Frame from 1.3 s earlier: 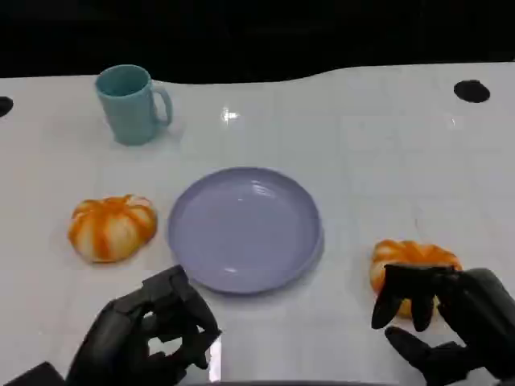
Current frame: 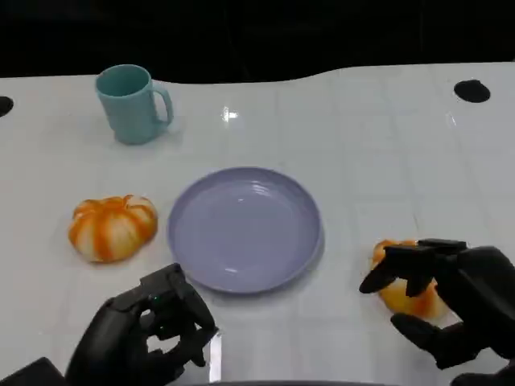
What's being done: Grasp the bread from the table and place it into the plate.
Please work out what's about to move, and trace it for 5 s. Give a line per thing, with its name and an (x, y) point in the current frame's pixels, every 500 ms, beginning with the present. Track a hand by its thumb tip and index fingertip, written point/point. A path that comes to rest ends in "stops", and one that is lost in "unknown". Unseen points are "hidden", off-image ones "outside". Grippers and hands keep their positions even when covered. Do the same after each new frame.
orange striped bread roll: (414, 278) (414, 278) (414, 278) (413, 276) (409, 271) (404, 262) (365, 221) (308, 201) (264, 201) (255, 214) (253, 230)
left robot hand: (216, 329)/(212, 327) (216, 328)/(212, 326) (217, 328)/(213, 326) (217, 328)/(213, 326) (218, 328)/(214, 326) (220, 329)/(215, 327) (224, 331)/(220, 330) (228, 336)/(223, 334) (233, 338)/(228, 336) (236, 338)/(231, 336) (239, 339)/(234, 337)
right robot hand: (393, 319)/(362, 289) (421, 326)/(376, 233) (420, 332)/(376, 242) (415, 330)/(373, 247) (402, 315)/(369, 251) (389, 300)/(365, 257) (348, 256)/(329, 216) (295, 236)/(274, 197) (254, 233)/(225, 193) (267, 243)/(238, 200) (293, 256)/(264, 211)

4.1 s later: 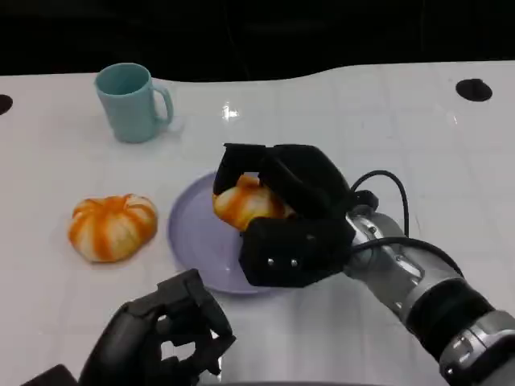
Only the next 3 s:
orange striped bread roll: (256, 202) (254, 218) (253, 233) (251, 249) stops
right robot hand: (246, 232)/(216, 192) (272, 245)/(243, 202) (298, 258)/(270, 213) (323, 271)/(296, 223) (373, 298)/(352, 285) (398, 317)/(378, 319) (403, 327)/(382, 330)

